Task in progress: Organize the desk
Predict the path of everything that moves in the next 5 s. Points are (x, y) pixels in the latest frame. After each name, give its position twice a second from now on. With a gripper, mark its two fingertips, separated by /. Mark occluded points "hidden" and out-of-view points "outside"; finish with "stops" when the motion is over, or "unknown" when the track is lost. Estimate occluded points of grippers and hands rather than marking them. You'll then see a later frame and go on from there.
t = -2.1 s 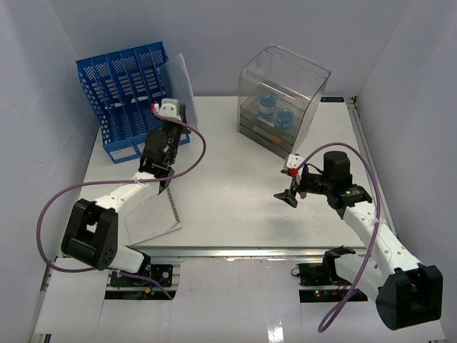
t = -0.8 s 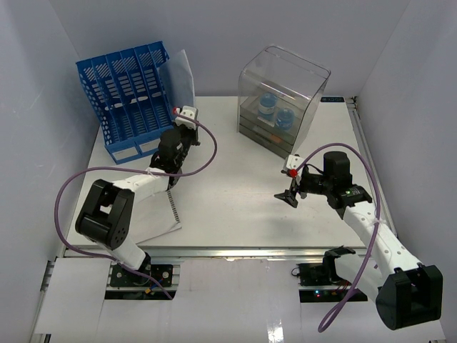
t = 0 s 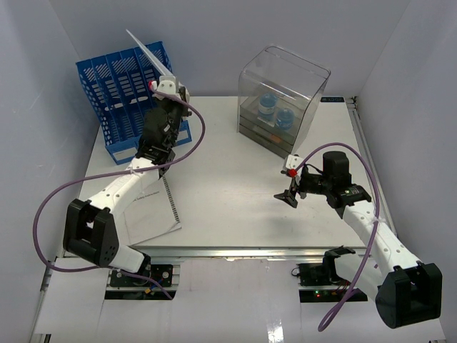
translucent document folder: (164, 76) (166, 81) (166, 85) stops
white spiral-bound manual: (149, 207) (149, 207) (149, 207) (149, 207) (149, 207) (149, 207) (149, 207) (149, 207) (173, 201) (210, 193) (217, 192)
robot's left gripper: (181, 86)/(182, 86) (177, 87)/(177, 87) (154, 73)/(178, 70) (163, 122)/(185, 124) (149, 159)/(170, 161) (142, 172)/(162, 172) (140, 182)/(160, 181) (141, 188)/(160, 186) (145, 191)/(164, 187) (168, 196)/(184, 190) (187, 200)/(199, 197)
robot's right gripper: (274, 195)/(280, 172) (274, 195)/(280, 173) (274, 195)/(280, 173) (264, 203)/(268, 183) (186, 202)/(194, 187) (164, 191)/(176, 186) (165, 188)/(173, 186) (164, 191)/(168, 190) (175, 191)/(176, 191) (227, 175)/(227, 175) (235, 175)/(235, 175)

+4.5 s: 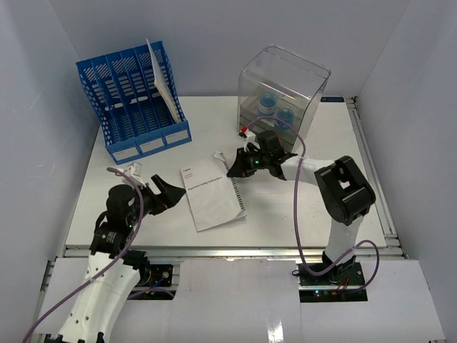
white spiral-bound manual: (212, 193) (218, 192) (221, 190) (211, 172) (172, 118) (132, 62) (134, 63) (143, 75) (160, 63) (153, 55) (143, 50)
robot's left gripper: (168, 196)/(184, 190) (187, 200)/(199, 197) (202, 193)/(210, 196) (213, 186)/(213, 186) (173, 133)/(173, 133) (116, 53)/(116, 53) (126, 58)/(126, 58) (142, 75)/(142, 75) (163, 64)/(163, 64) (155, 58)/(155, 58) (140, 44)/(140, 44)
robot's right gripper: (227, 175)/(227, 175) (235, 175)/(235, 175) (233, 171)/(233, 171) (235, 174)/(240, 167) (259, 178)/(267, 156) (267, 186)/(273, 164) (268, 187)/(273, 163) (271, 184)/(277, 161) (271, 183)/(278, 160) stops

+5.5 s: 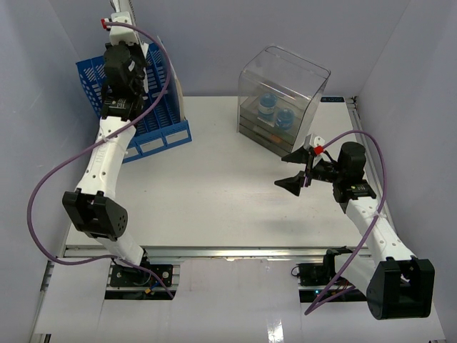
white spiral-bound manual: (134, 46) (141, 56) (145, 63) (159, 63) (160, 67) (158, 73) (156, 79) (142, 75) (144, 86) (161, 84) (157, 81)
robot's left gripper: (131, 42)/(131, 42) (141, 53)/(141, 53) (146, 61)/(146, 61) (163, 57)/(163, 57) (167, 64)/(167, 64) (170, 72)/(170, 72) (162, 73)/(162, 73) (141, 72)/(141, 72) (143, 86)/(143, 86) (163, 83)/(163, 83) (157, 82)/(157, 82)

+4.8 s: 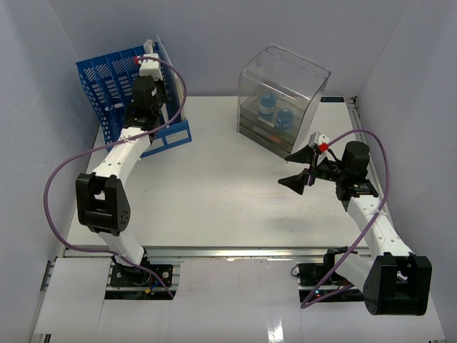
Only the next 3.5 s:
white spiral-bound manual: (158, 84) (155, 77) (154, 78) (155, 89) (160, 99) stops
robot's left gripper: (159, 83)/(159, 83) (154, 76)/(154, 76) (156, 74)/(156, 74) (154, 89)/(154, 89) (147, 89)/(169, 85) (155, 97)/(178, 101) (177, 163)/(193, 174) (173, 165)/(190, 176)
robot's right gripper: (278, 179)/(285, 158) (278, 179)/(285, 158) (279, 179)/(286, 158) (279, 179)/(286, 158) (279, 179)/(286, 158) (291, 171)/(301, 154) (307, 168)/(326, 158) (324, 168)/(347, 167)

